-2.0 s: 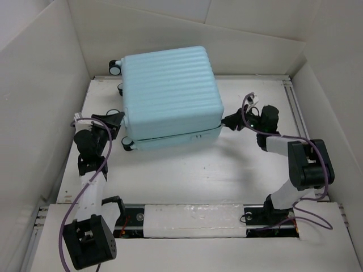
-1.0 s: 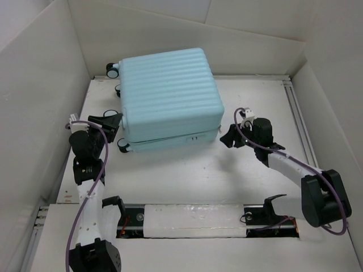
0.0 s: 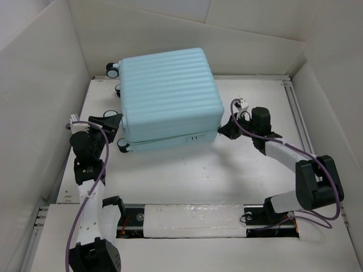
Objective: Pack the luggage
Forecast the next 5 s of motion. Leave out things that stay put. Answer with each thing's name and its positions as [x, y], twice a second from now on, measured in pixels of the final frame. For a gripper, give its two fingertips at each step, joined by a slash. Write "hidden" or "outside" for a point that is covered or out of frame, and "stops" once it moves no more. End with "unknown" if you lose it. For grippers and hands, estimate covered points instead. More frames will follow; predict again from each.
light blue wheeled suitcase: [168, 101] [163, 101] [160, 102] [165, 103] [167, 105] stops
robot's left gripper: [118, 122]/[121, 115] [111, 120]/[114, 113] [113, 122]/[116, 117] [123, 132]/[126, 127] [139, 141]/[144, 139] [150, 150]/[153, 150] [129, 138]/[143, 139] [137, 141]/[147, 139] [124, 91]/[135, 89] [149, 121]/[156, 120] [149, 132]/[161, 131]
robot's right gripper: [218, 130]/[218, 130] [205, 135]/[205, 135] [206, 127]/[206, 127] [179, 141]/[179, 141] [151, 159]/[151, 159] [203, 139]/[203, 139] [197, 156]/[202, 154] [209, 122]/[216, 123] [228, 105]/[236, 105] [227, 140]/[227, 140] [220, 152]/[224, 150]

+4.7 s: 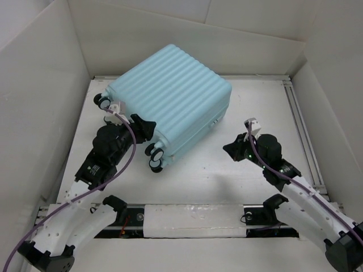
light blue wheeled suitcase: [168, 106] [170, 105] [188, 103] [188, 103] [188, 103] [188, 103] [188, 103] [188, 103] [187, 102] [187, 102] [190, 103]
robot's left gripper: [145, 123]/[155, 122] [153, 133]/[164, 133] [199, 137]/[217, 140] [142, 134]/[157, 131] [158, 147]/[176, 149] [148, 148]/[165, 142] [151, 109]/[170, 100] [129, 135]/[148, 125] [129, 135]/[148, 125] [127, 128]/[141, 120] [130, 126]/[143, 121]
robot's right gripper: [223, 147]/[223, 147] [218, 152]/[223, 150] [224, 143]/[230, 142] [227, 143]/[229, 142] [229, 151]/[230, 150] [219, 150]/[227, 148] [217, 149]/[224, 146] [218, 148]/[224, 145] [221, 147]/[222, 147] [223, 147]/[223, 147] [227, 148]/[227, 148]

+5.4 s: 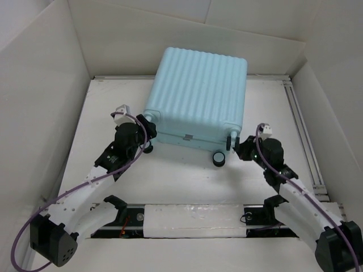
light blue wheeled suitcase: [197, 101] [191, 110] [196, 99] [196, 99] [197, 99] [200, 100] [198, 99] [195, 99] stops
robot's left gripper: [142, 131]/[155, 125] [190, 146]/[191, 146] [203, 156]/[219, 162] [219, 144]/[238, 151] [223, 141]/[232, 144] [230, 141]/[233, 142] [231, 138]/[234, 140] [252, 134]/[267, 140] [156, 118]/[177, 113] [120, 134]/[141, 123] [125, 120]/[146, 115]
robot's right gripper: [232, 147]/[232, 147] [209, 161]/[209, 161] [228, 143]/[228, 143] [227, 143]/[231, 144] [223, 146]/[227, 147] [229, 145]/[229, 145] [221, 145]/[221, 145] [207, 147]/[208, 147] [222, 146]/[230, 148] [229, 143]/[231, 143] [228, 141]/[239, 142]

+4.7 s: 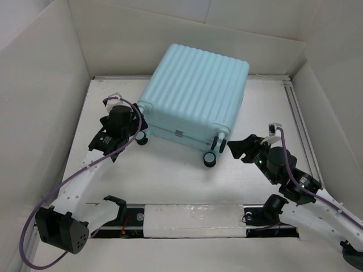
robot's left gripper: [121, 129]/[142, 120] [132, 115]/[148, 113] [138, 113]/[149, 113] [162, 129]/[171, 130] [179, 143]/[189, 143] [172, 144]/[182, 144] [176, 145]/[182, 146] [179, 143]/[180, 143] [173, 143]/[189, 145] [176, 142]/[190, 144] [180, 142]/[194, 145]
robot's right gripper: [229, 141]/[238, 142] [228, 140]/[239, 141] [233, 130]/[246, 132] [240, 99]/[250, 103] [247, 110]/[252, 108] [236, 146]/[242, 147] [232, 134]/[240, 134] [232, 126]/[239, 126] [231, 126]/[236, 126] [233, 126]/[233, 126] [209, 144]/[209, 144]

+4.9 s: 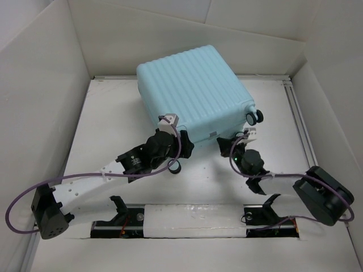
light blue wheeled suitcase: [194, 101] [199, 100] [197, 100] [199, 104] stops
robot's left gripper: [179, 142]/[193, 144] [186, 143]/[199, 145] [186, 146]/[200, 146] [166, 140]/[174, 141] [171, 172]/[177, 172] [181, 162]/[190, 163] [184, 156]/[190, 157] [185, 156]/[188, 157] [184, 156]/[186, 157] [182, 154]/[191, 155] [189, 155]/[191, 155]
robot's right gripper: [217, 138]/[217, 138] [173, 155]/[173, 155] [160, 152]/[161, 152] [164, 194]/[172, 192] [189, 184]/[199, 183] [205, 150]/[221, 149] [190, 152]/[206, 147] [189, 151]/[204, 146] [192, 150]/[202, 147] [196, 150]/[206, 146] [196, 149]/[206, 146]

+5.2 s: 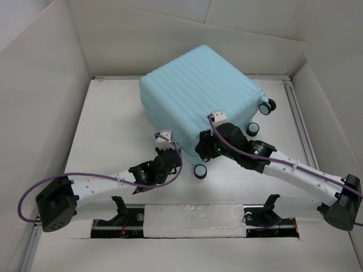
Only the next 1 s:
robot's left gripper: [177, 150]/[179, 150] [148, 143]/[150, 142] [132, 136]/[149, 129]
robot's right gripper: [197, 149]/[207, 146] [202, 153]/[211, 149] [193, 129]/[212, 121]

